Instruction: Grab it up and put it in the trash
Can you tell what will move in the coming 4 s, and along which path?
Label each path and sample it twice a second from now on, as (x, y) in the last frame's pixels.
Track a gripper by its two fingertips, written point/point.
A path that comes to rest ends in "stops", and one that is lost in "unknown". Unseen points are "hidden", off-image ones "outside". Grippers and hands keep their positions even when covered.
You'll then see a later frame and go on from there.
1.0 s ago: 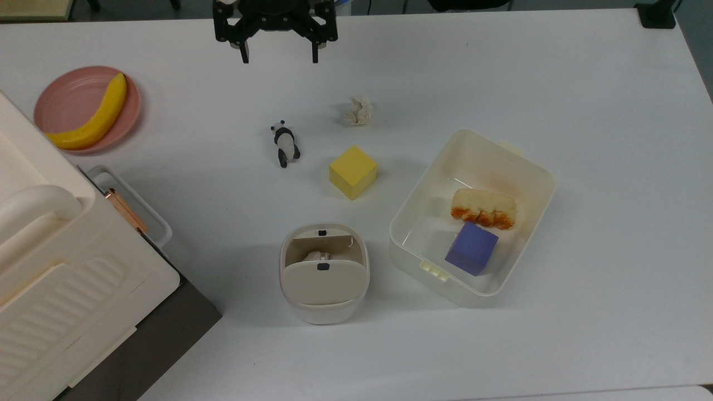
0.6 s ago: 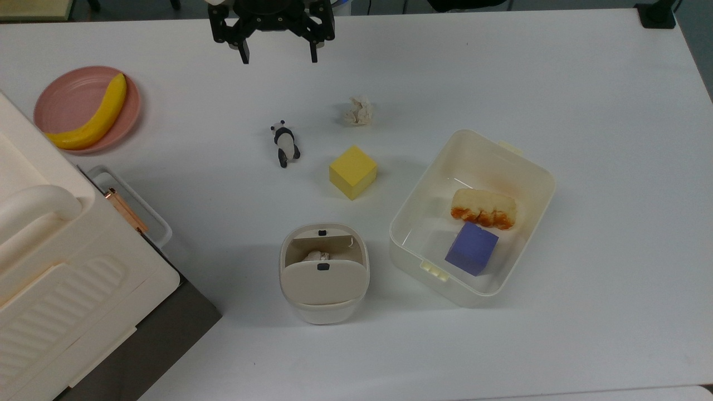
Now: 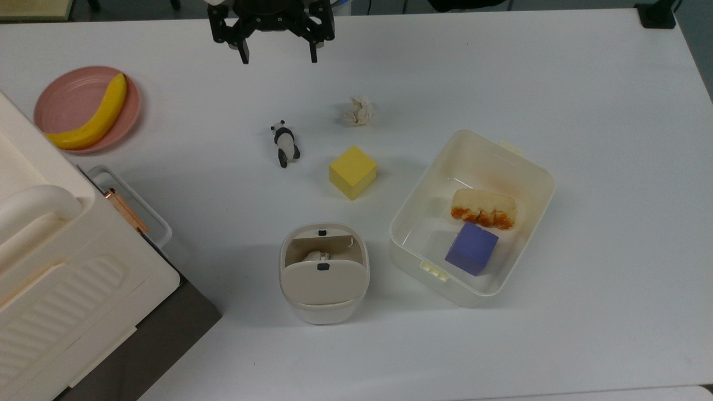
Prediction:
crumpled white paper ball: (359, 110) (359, 110) (359, 110) (359, 110) (359, 110) hidden (356, 126) (330, 174) (316, 219)
gripper: (249, 59)/(311, 58) (254, 63)/(315, 61) (286, 73)/(341, 69) (311, 80)/(360, 73) (335, 102)/(376, 95) (354, 117)/(368, 115) (353, 124)/(363, 122) (320, 183)/(329, 182) (295, 236)/(336, 240)

